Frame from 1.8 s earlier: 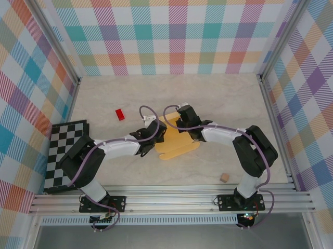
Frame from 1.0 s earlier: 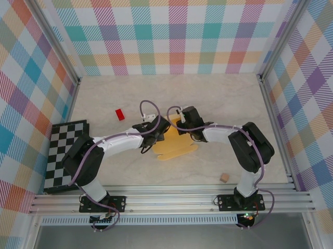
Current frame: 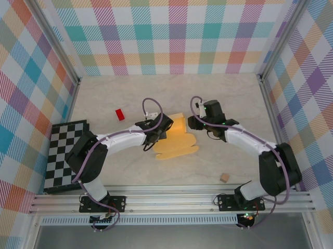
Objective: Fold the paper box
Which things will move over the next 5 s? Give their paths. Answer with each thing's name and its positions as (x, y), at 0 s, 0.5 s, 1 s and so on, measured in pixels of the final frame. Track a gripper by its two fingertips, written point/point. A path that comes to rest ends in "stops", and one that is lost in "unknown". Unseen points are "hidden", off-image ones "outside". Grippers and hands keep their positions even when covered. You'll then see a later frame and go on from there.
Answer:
robot's left gripper: (155, 131)/(156, 131) (155, 132)/(156, 131) (159, 130)/(159, 130) (159, 129)/(160, 129) (160, 130)/(160, 130) (158, 133)/(166, 135) (151, 117)/(157, 116) (150, 129)/(155, 129) (151, 135)/(157, 137) (158, 126)/(162, 129) (163, 122)/(163, 122)
robot's right gripper: (189, 121)/(197, 119) (188, 122)/(195, 118) (186, 122)/(194, 120) (186, 125)/(191, 125) stops

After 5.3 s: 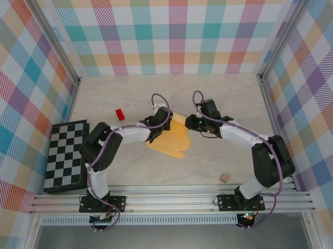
yellow paper box: (170, 134) (170, 134) (169, 133) (173, 129) (175, 127) stops
robot's left gripper: (162, 119)/(163, 119) (162, 119)/(162, 119) (155, 126)/(161, 126) (155, 128)/(162, 129) (148, 115)/(156, 115) (146, 120)/(152, 119) (138, 144)/(145, 141) (143, 150)/(149, 147) stops
robot's right gripper: (185, 124)/(187, 124) (186, 122)/(188, 123) (184, 125)/(186, 125) (188, 131)/(190, 131) (192, 118)/(195, 119) (193, 116)/(200, 115) (180, 108)/(185, 100) (179, 115)/(183, 107) (179, 110)/(183, 103) (184, 107)/(189, 101) (172, 116)/(176, 102)

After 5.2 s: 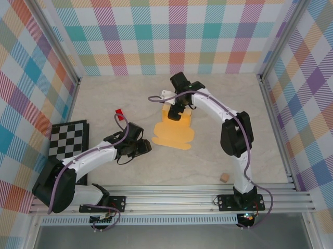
yellow paper box: (175, 127) (177, 119) (187, 112) (195, 119) (199, 121) (200, 121) (200, 121) (200, 121) (197, 120) (190, 119) (190, 119)
robot's left gripper: (142, 151)/(149, 148) (141, 151)/(148, 148) (142, 149)/(149, 147) (144, 148)/(152, 145) (144, 142)/(152, 140) (145, 142)/(152, 140) (146, 143)/(153, 141) (156, 137)/(164, 136) (177, 113)/(187, 116) (163, 102)/(173, 104) (161, 109)/(171, 111)
robot's right gripper: (172, 115)/(176, 99) (177, 103)/(187, 91) (197, 103)/(210, 102) (207, 115)/(221, 120) (218, 106)/(235, 111) (218, 114)/(234, 119) (218, 122)/(234, 127) (215, 141)/(231, 148) (214, 142)/(229, 150) (214, 129)/(231, 135) (209, 117)/(226, 122)

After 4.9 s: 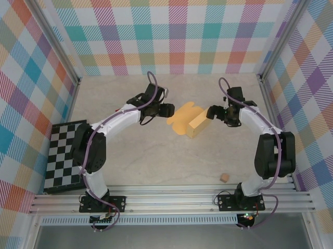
yellow paper box: (190, 119) (190, 119) (190, 119) (190, 119) (190, 118) (190, 118) (186, 112) (186, 120) (184, 126) (182, 129) (181, 128)
robot's left gripper: (161, 109)/(171, 110) (162, 111)/(172, 112) (161, 112)/(171, 113) (160, 112)/(170, 113) (166, 113)/(175, 115) (174, 114)/(177, 114) (173, 103)/(174, 103) (174, 113)/(174, 113) (173, 115)/(173, 115) (169, 113)/(171, 121) (154, 113)/(160, 120)
robot's right gripper: (210, 116)/(226, 121) (209, 120)/(226, 125) (207, 113)/(223, 119) (206, 116)/(222, 121) (208, 118)/(224, 124) (209, 118)/(225, 124) (214, 119)/(231, 123) (206, 107)/(218, 97) (195, 117)/(196, 106) (193, 118)/(193, 118) (192, 115)/(192, 114)

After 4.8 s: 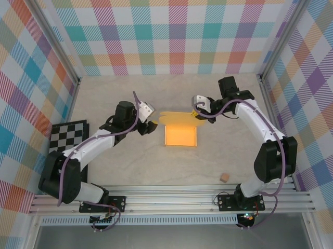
yellow paper box: (181, 128) (181, 127) (181, 126) (185, 121) (184, 121) (187, 126) (184, 119) (183, 115) (184, 116) (183, 119) (185, 128)
robot's left gripper: (150, 115)/(157, 123) (158, 113)/(164, 120) (167, 115)/(168, 117) (169, 112)/(169, 113) (169, 118)/(169, 118) (170, 122)/(170, 122) (170, 120)/(170, 120) (168, 108)/(168, 108) (169, 110)/(170, 110) (169, 113)/(169, 113) (170, 122)/(170, 122)
robot's right gripper: (192, 115)/(192, 115) (192, 115)/(192, 115) (193, 114)/(193, 114) (195, 109)/(198, 101) (204, 117)/(209, 109) (203, 116)/(205, 108) (202, 113)/(202, 111) (199, 107)/(199, 107) (196, 106)/(196, 106) (196, 114)/(196, 114) (197, 121)/(197, 121)

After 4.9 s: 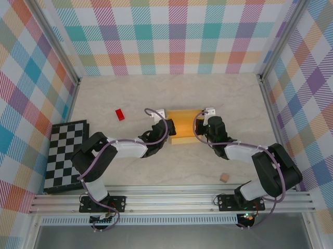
yellow paper box: (185, 126) (186, 135) (184, 124) (183, 121) (182, 119) (181, 123) (181, 127) (182, 127) stops
robot's left gripper: (170, 121)/(170, 121) (171, 128)/(172, 128) (169, 120)/(169, 120) (166, 108)/(166, 108) (168, 111)/(168, 111) (168, 120)/(168, 120) (168, 125)/(168, 125) (167, 127)/(168, 127) (168, 127)/(168, 127) (168, 127)/(168, 127) (167, 134)/(174, 136)
robot's right gripper: (197, 119)/(197, 119) (199, 129)/(200, 129) (196, 118)/(197, 117) (192, 109)/(192, 109) (194, 112)/(194, 112) (193, 120)/(194, 120) (192, 132)/(194, 132) (193, 139)/(200, 139) (198, 111)/(207, 111) (190, 123)/(199, 123) (191, 125)/(199, 125)

